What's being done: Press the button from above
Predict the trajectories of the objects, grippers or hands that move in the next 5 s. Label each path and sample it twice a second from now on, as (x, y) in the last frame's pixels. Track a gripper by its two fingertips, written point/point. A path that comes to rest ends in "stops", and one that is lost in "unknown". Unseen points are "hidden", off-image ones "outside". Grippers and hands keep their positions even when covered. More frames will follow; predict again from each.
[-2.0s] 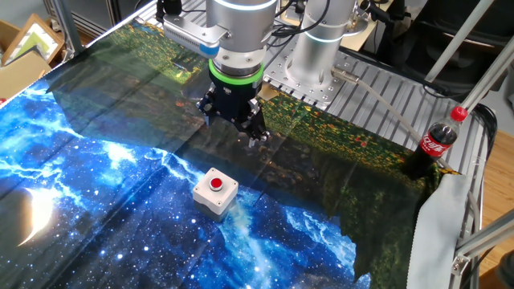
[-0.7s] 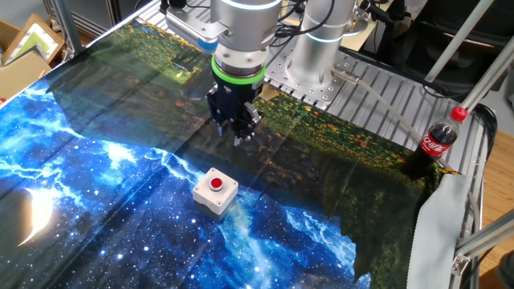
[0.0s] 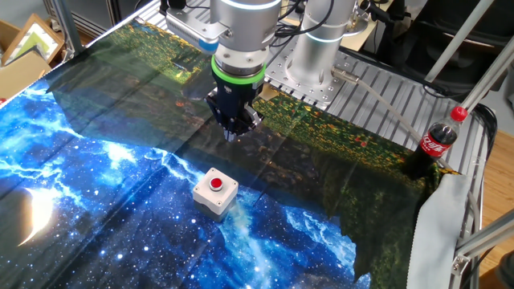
gripper: (231, 145)/(231, 145) (231, 145)/(231, 145) (231, 146)/(230, 145) (237, 150)/(225, 141) (242, 151)/(221, 137) (235, 148)/(227, 143) (227, 148)/(227, 148) (227, 155)/(227, 155) (223, 157)/(223, 157) (222, 161)/(222, 161) (219, 172)/(219, 172)

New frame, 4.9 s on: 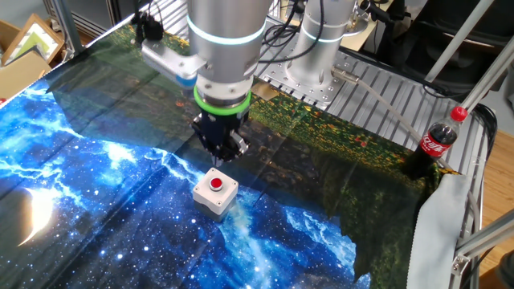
gripper: (219, 171)/(219, 171) (218, 178)/(218, 178) (214, 180)/(214, 180) (213, 187)/(213, 187) (214, 191)/(214, 191) (214, 192)/(214, 192) (215, 191)/(215, 191) (215, 190)/(215, 190) (214, 190)/(214, 190) (214, 189)/(214, 189) (217, 180)/(217, 180)

